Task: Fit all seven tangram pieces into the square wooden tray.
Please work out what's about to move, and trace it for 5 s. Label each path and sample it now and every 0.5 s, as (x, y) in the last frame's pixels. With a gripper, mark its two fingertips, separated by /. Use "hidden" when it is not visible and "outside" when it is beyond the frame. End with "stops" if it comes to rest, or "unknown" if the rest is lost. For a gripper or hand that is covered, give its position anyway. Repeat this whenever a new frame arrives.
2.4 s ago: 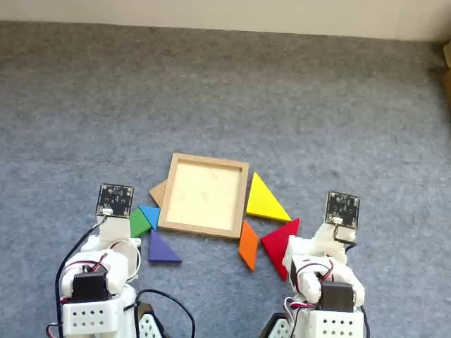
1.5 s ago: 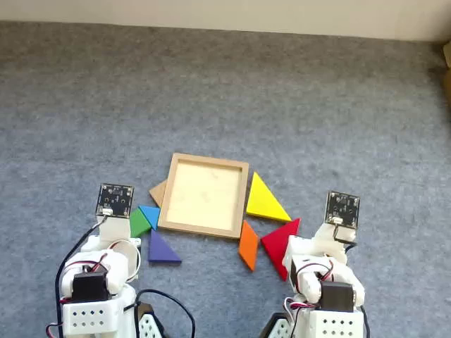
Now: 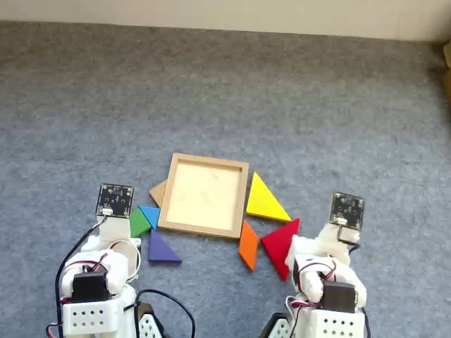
right gripper: (321, 245)/(327, 246) (338, 213)/(343, 213) (339, 208)/(345, 209) (283, 210)/(290, 209) (265, 206)/(275, 203) (264, 209)/(282, 202) (259, 213)/(282, 202) (256, 215)/(280, 202) (254, 216)/(280, 203) stops

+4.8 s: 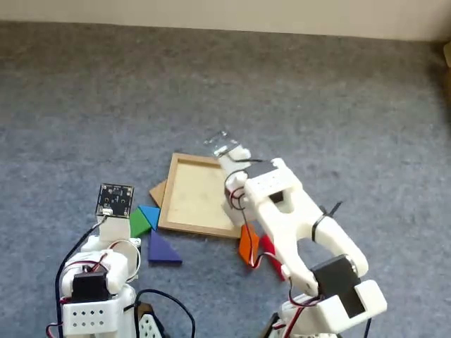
yellow triangle: hidden hidden (266, 201) (268, 201) (274, 205) (275, 208) (276, 207) (278, 206) (279, 206) (277, 198) hidden
right gripper: (252, 218)/(279, 204) (252, 213)/(280, 200) (252, 209)/(281, 198) (252, 206)/(283, 196) (259, 214)/(289, 202) (261, 218)/(288, 203) (264, 219)/(288, 204) (267, 218)/(288, 203) (269, 215)/(288, 202) (268, 207)/(287, 194) (261, 196)/(281, 185)

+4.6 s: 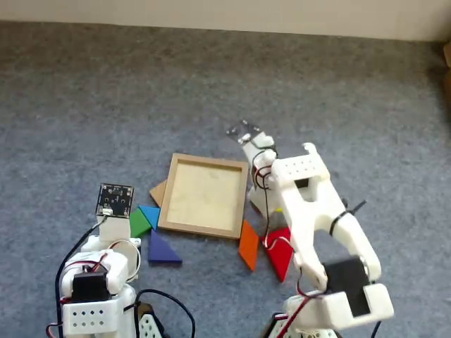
yellow triangle: (277, 196) hidden hidden (230, 192) (230, 189) hidden hidden hidden hidden (235, 195) (235, 195)
square wooden tray: (204, 196) (204, 196) (204, 196) (204, 196) (204, 196) (207, 196) (211, 196) stops
right gripper: (267, 205)/(286, 192) (259, 194)/(280, 184) (225, 194)/(247, 187) (220, 192)/(242, 193) (219, 191)/(242, 192) (223, 191)/(245, 192) (227, 191)/(249, 193) (230, 192)/(252, 193) (231, 192)/(255, 193) (232, 194)/(256, 193) (231, 197)/(254, 195)

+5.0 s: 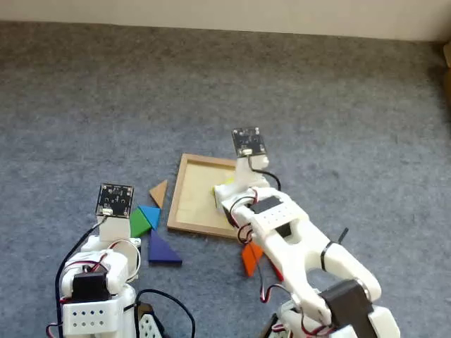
orange parallelogram: (253, 252) (253, 252) (253, 252) (253, 252) (253, 252) (252, 255) (252, 256) (250, 260) (249, 263) (243, 263) (239, 263)
right gripper: (231, 197)/(254, 195) (242, 203)/(263, 201) (252, 210)/(272, 207) (267, 224)/(287, 224) (267, 229)/(290, 232) (265, 233)/(292, 236) (268, 234)/(298, 236) (261, 238)/(296, 239) (259, 243)/(296, 244) (254, 246)/(290, 246) (252, 248)/(287, 248)

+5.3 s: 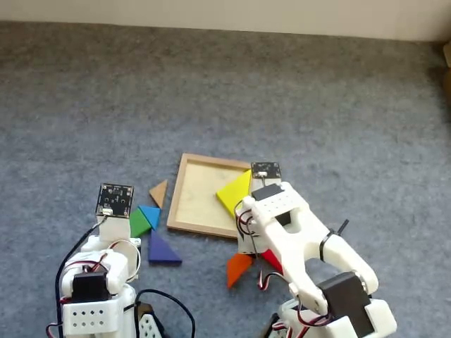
red triangle: (283, 254) (283, 254) (283, 254) (286, 257) (289, 260) (291, 263) (291, 263) (292, 263) (289, 258) (286, 253) (289, 250)
right gripper: (252, 249)/(287, 249) (253, 249)/(288, 249) (254, 249)/(288, 249) (259, 246)/(293, 244) (265, 243)/(299, 239) (267, 244)/(304, 240) (263, 253)/(307, 251) (259, 261)/(310, 262) (263, 254)/(303, 253) (267, 246)/(296, 245) (276, 241)/(298, 240)

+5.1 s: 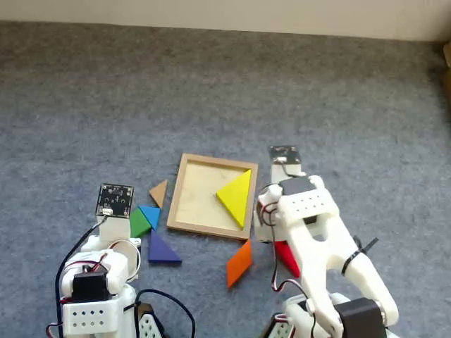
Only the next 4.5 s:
red triangle: (290, 250) (305, 248) (310, 244) stops
right gripper: (278, 240)/(299, 239) (295, 236)/(315, 237) (297, 231)/(323, 232) (292, 230)/(326, 234) (282, 233)/(327, 238) (278, 242)/(334, 249) (280, 241)/(335, 249) (282, 238)/(336, 246) stops

